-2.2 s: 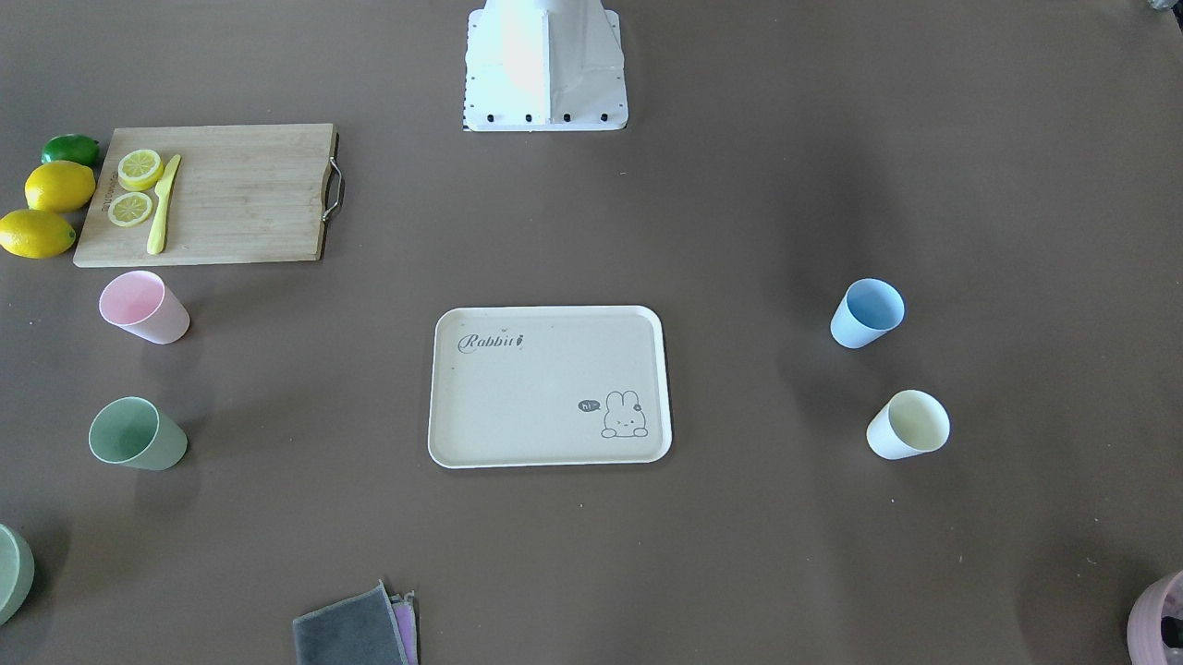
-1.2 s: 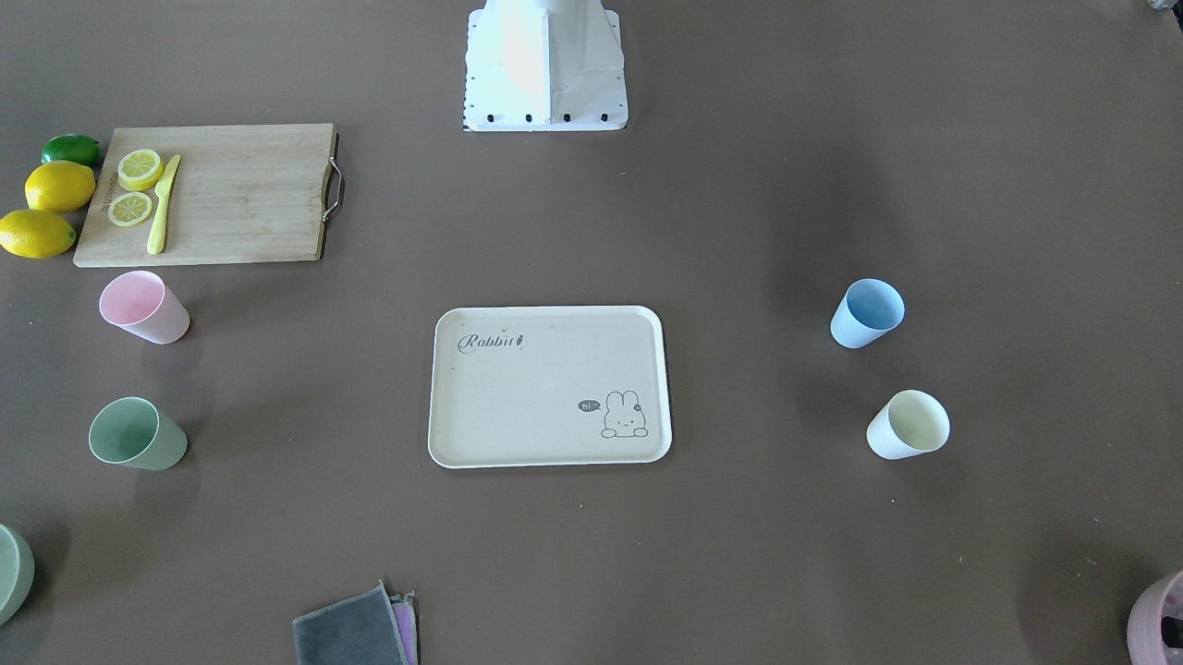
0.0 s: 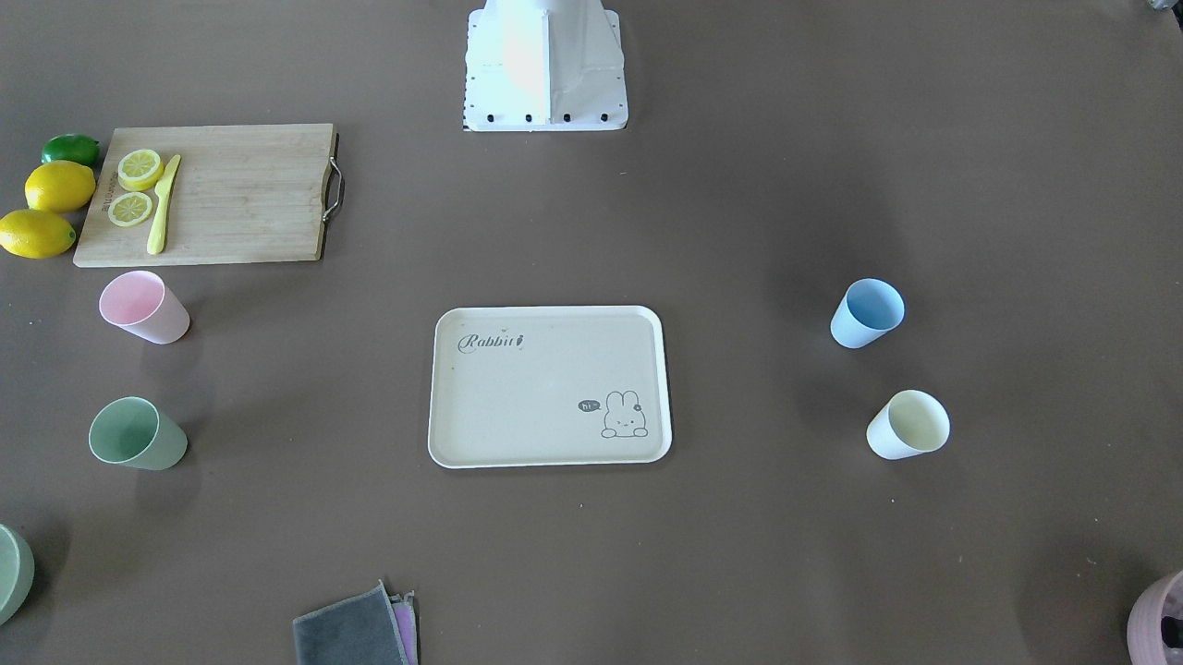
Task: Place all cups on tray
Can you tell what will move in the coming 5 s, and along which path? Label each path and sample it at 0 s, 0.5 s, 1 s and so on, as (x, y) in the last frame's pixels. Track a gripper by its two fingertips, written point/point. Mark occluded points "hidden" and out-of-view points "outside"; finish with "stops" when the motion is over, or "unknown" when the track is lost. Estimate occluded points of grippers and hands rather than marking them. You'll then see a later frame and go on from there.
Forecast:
cream cup: (908, 425) (908, 425) (906, 425) (904, 425) (897, 425) (861, 426) (768, 423) (675, 420) (645, 418) stops
robot's left gripper: outside outside/(1164, 372) (1035, 433)/(966, 420) (968, 445)/(914, 436) (925, 430)/(913, 427) (884, 439)/(882, 439) (738, 420)/(736, 420) (671, 410)/(668, 410) (701, 409)/(647, 407) (854, 389)/(784, 380) (971, 331)/(903, 315)
robot's right gripper: outside outside (83, 385)/outside (107, 385)/(24, 389) stops

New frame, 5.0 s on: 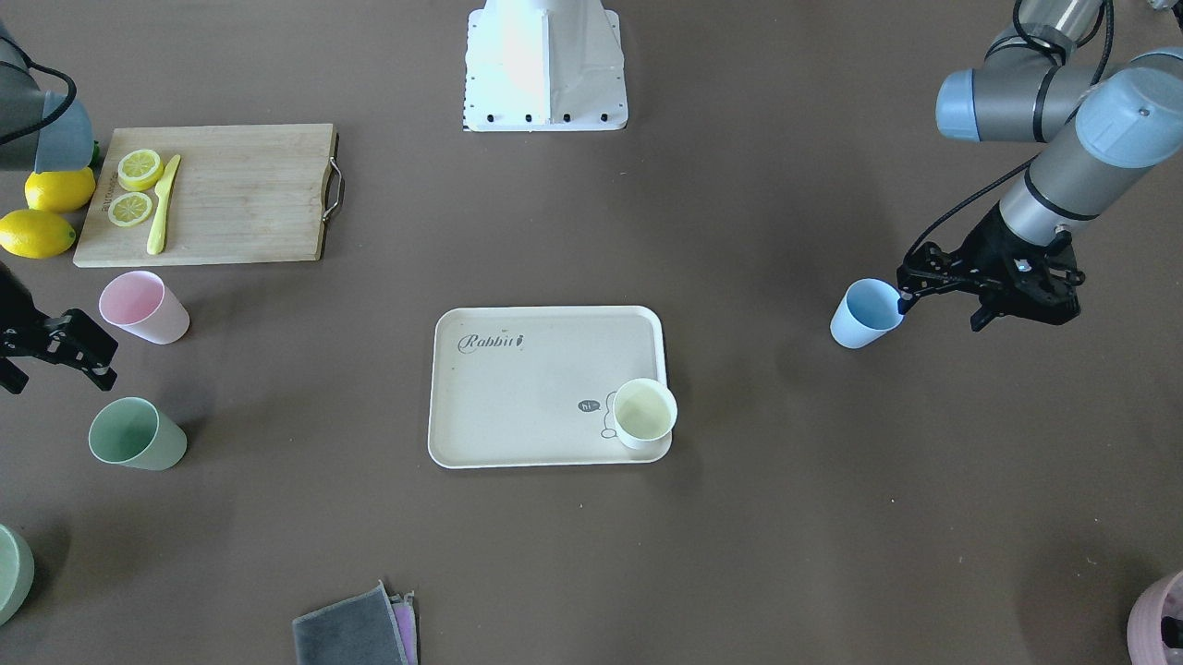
blue cup: (867, 312) (867, 312) (856, 316) (843, 320) (819, 324) (746, 328) (673, 333) (616, 336) stops
robot's left gripper: (972, 330)/(904, 314) (966, 321)/(908, 306) (938, 323)/(888, 308) (907, 321)/(888, 315) (847, 334)/(845, 334) (708, 326)/(706, 326) (646, 334)/(644, 333) (666, 337)/(619, 330) (832, 370)/(759, 357) (911, 375)/(836, 359) (914, 375)/(840, 360)
robot's right gripper: (109, 385)/(25, 387) (109, 385)/(25, 387) (108, 385)/(25, 388) (108, 385)/(25, 388) (108, 385)/(25, 387) (108, 385)/(25, 388) (109, 385)/(26, 388) (111, 386)/(28, 389) (101, 414)/(15, 420) (98, 423)/(14, 430) (129, 419)/(66, 425)

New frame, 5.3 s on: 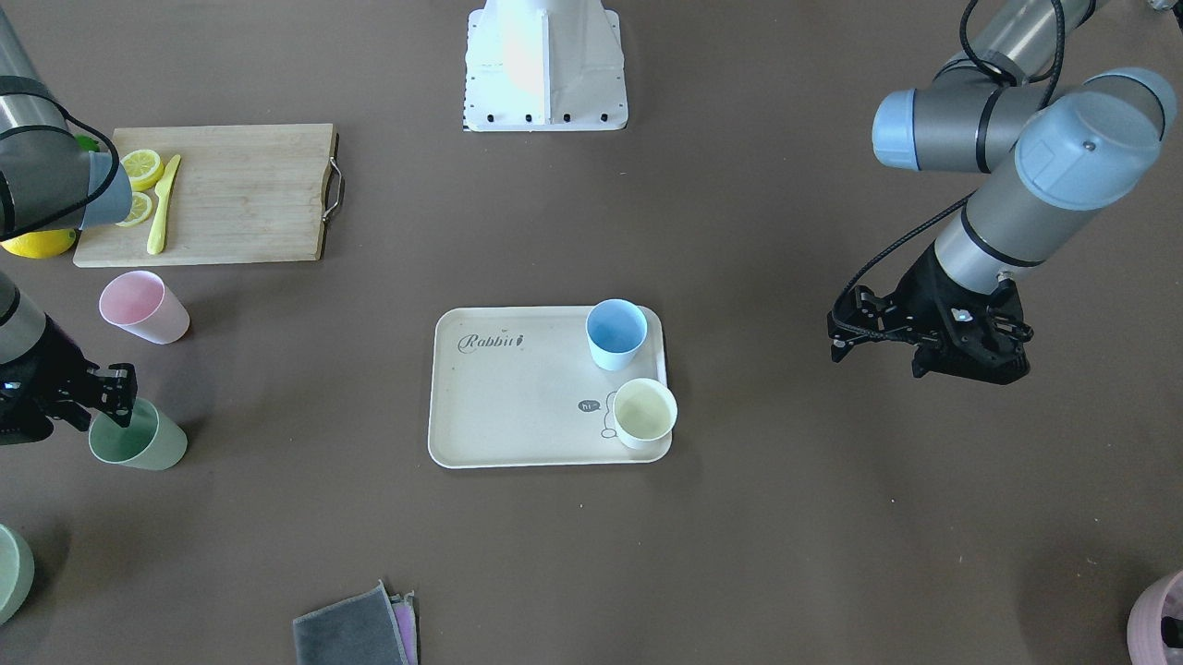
green cup: (137, 434) (244, 430) (350, 425) (412, 421) (438, 417) (464, 413) (475, 412) stops
pink cup: (144, 307) (144, 307) (144, 307) (144, 307) (144, 307) (144, 307) (144, 307) (145, 308) (146, 311) (222, 312) (349, 312)
robot's right gripper: (128, 421)/(85, 425) (133, 435)/(129, 435) (284, 433)/(280, 433) (442, 405)/(438, 405) (465, 406)/(427, 401) (334, 358)/(258, 356) (204, 305)/(128, 310) (136, 290)/(61, 297) (128, 316)/(87, 319) (145, 325)/(142, 325) (306, 322)/(303, 322)

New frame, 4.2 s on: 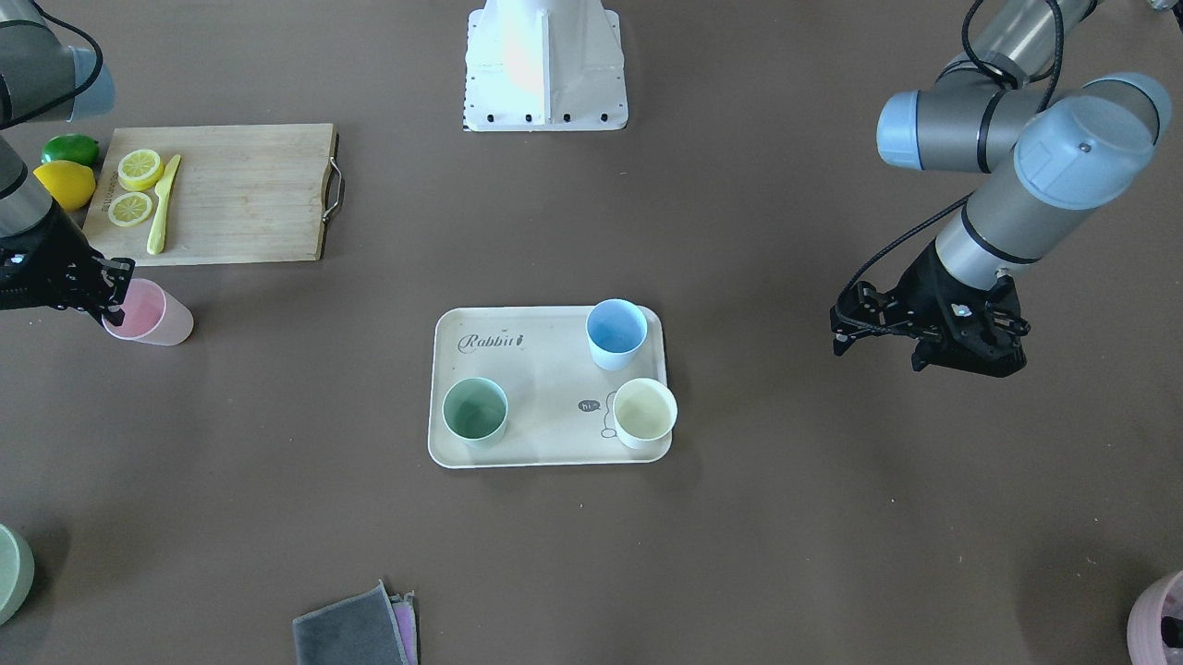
pink cup: (146, 312) (273, 312) (401, 312) (492, 315) stops
robot's left gripper: (913, 369)/(841, 354) (912, 370)/(840, 354) (910, 371)/(838, 355) (910, 371)/(837, 355) (912, 370)/(840, 354) (930, 368)/(858, 352) (1093, 360)/(1015, 340) outside outside outside outside
robot's right gripper: (121, 322)/(110, 323) (188, 327)/(184, 327) (387, 311)/(384, 310) (472, 319)/(468, 318) (489, 327)/(441, 322) (411, 359)/(335, 353) (151, 394)/(55, 391) outside outside outside outside

